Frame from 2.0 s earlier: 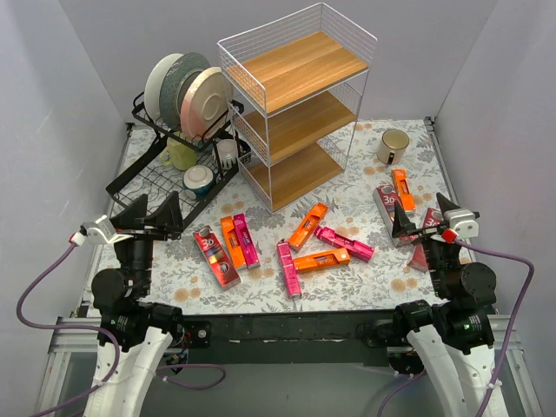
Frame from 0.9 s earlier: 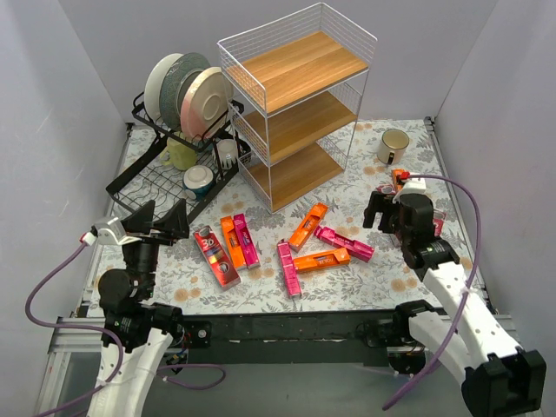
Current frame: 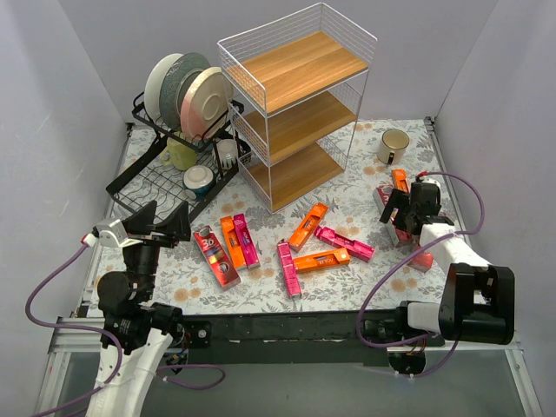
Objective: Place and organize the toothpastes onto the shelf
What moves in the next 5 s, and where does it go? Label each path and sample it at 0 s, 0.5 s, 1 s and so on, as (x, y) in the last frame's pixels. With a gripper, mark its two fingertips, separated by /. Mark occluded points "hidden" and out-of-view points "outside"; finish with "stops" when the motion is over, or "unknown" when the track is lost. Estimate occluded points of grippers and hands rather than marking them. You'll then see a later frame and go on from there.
red 3D toothpaste box: (392, 215) (388, 214) (381, 211) (369, 208) (331, 194) (293, 184) (270, 185) stops
robot's left gripper: (155, 200)/(185, 200) (155, 200)/(185, 200) (156, 200)/(186, 200) (157, 200)/(188, 201) (158, 200)/(188, 201) (159, 200)/(189, 200) (162, 199)/(192, 200) (163, 199)/(193, 200) (164, 199)/(194, 201) (167, 199)/(197, 200) (169, 198)/(199, 201)
robot's right gripper: (386, 217)/(412, 226) (374, 220)/(397, 225) (366, 230)/(387, 232) (364, 230)/(381, 231) (335, 214)/(349, 209) (298, 204)/(311, 197) (279, 204)/(292, 197) (274, 205)/(292, 197) (283, 200)/(298, 196) (279, 194)/(289, 192) (272, 192)/(279, 189)

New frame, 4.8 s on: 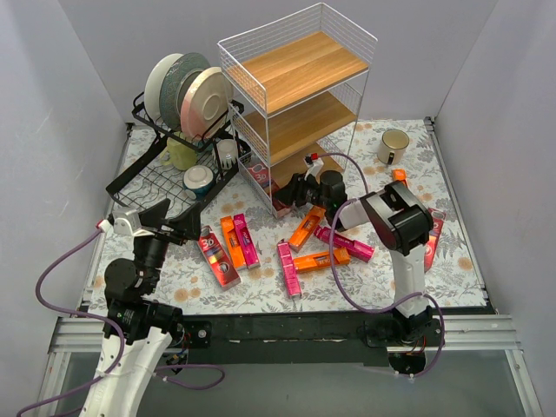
robot's right gripper: (274, 193)/(281, 191) (270, 192)/(279, 189) (281, 187)/(292, 182) (289, 205)/(301, 199) (283, 206)/(294, 200) (281, 205)/(292, 199) (281, 223)/(298, 209) (237, 282)/(251, 257) (219, 290)/(233, 265) (230, 280)/(245, 258) (242, 284)/(252, 259)

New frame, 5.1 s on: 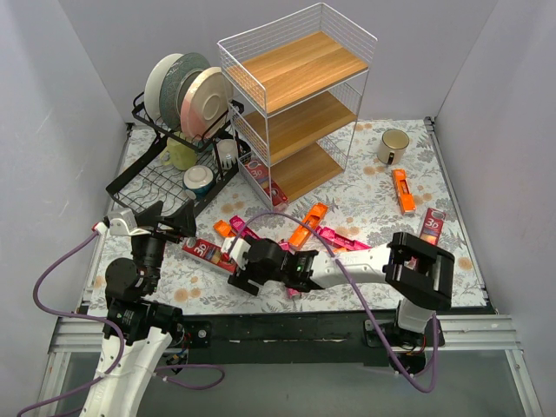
red 3D toothpaste box: (213, 255) (213, 256) (215, 262) (216, 265) (224, 261) (301, 207) (317, 186) (307, 177) (300, 177) stops
robot's right gripper: (239, 281)/(248, 255) (219, 274)/(227, 249) (231, 284)/(237, 263) (233, 286)/(240, 266) (245, 283)/(252, 264) (306, 234)/(321, 222) (323, 207)/(338, 199) (303, 188)/(316, 180) (295, 188)/(314, 179) (301, 196)/(320, 187) (302, 195)/(316, 188)

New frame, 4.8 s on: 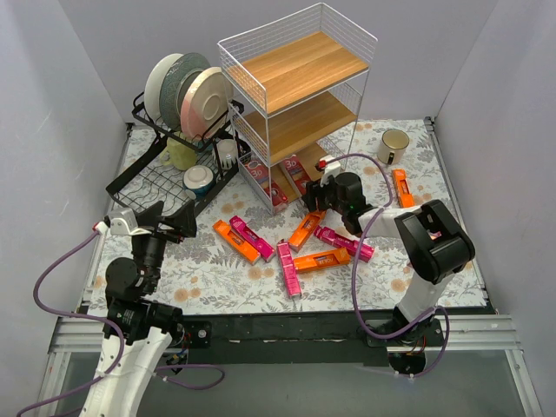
robot's left gripper: (162, 200)/(192, 198) (164, 200)/(193, 198) (164, 200)/(194, 198) (164, 200)/(194, 198) (156, 203)/(186, 203) (153, 206)/(183, 208) stops
robot's right gripper: (303, 196)/(317, 189) (300, 191)/(313, 184) (300, 188)/(313, 180) (300, 190)/(318, 180) (332, 184)/(359, 176) (413, 208)/(442, 220) (410, 228)/(435, 245) (411, 232)/(430, 244) (416, 237)/(440, 254) (411, 240)/(436, 256) (407, 248)/(423, 258)

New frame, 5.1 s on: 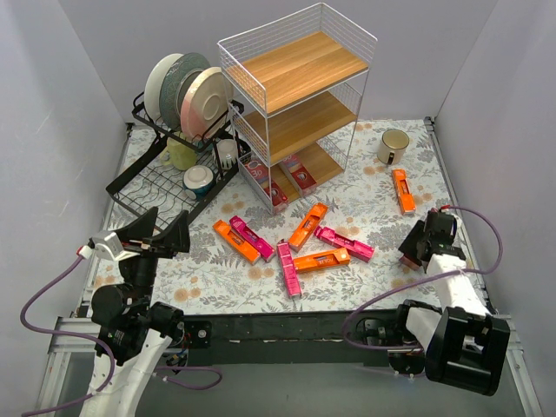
red 3D toothpaste box: (423, 239) (392, 216) (350, 187) (337, 172) (333, 174) (330, 173) (329, 169) (328, 165) stops
robot's left gripper: (156, 206)/(185, 209) (161, 204)/(191, 206) (165, 203)/(195, 205) (169, 202)/(199, 203) (171, 202)/(201, 203) stops
robot's right gripper: (406, 249)/(422, 259) (383, 238)/(401, 242) (351, 215)/(367, 208) (341, 198)/(355, 190) (333, 194)/(351, 183) (337, 199)/(358, 188) (340, 204)/(356, 197) (337, 187)/(351, 181) (334, 182)/(356, 176) (347, 185)/(361, 187) (340, 188)/(348, 190)

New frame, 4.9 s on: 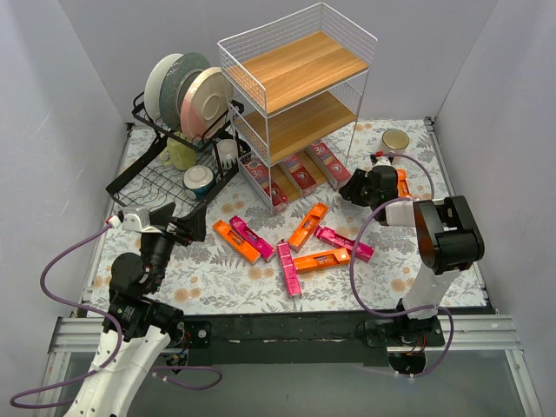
robot's right gripper: (340, 190)/(349, 192) (336, 176)/(343, 179) (334, 172)/(340, 175) (338, 174)/(347, 177) (332, 193)/(352, 190) (321, 236)/(340, 227) (315, 253)/(333, 242) (310, 260)/(327, 248) (308, 262)/(324, 248) (316, 259)/(336, 249) (316, 274)/(337, 267)

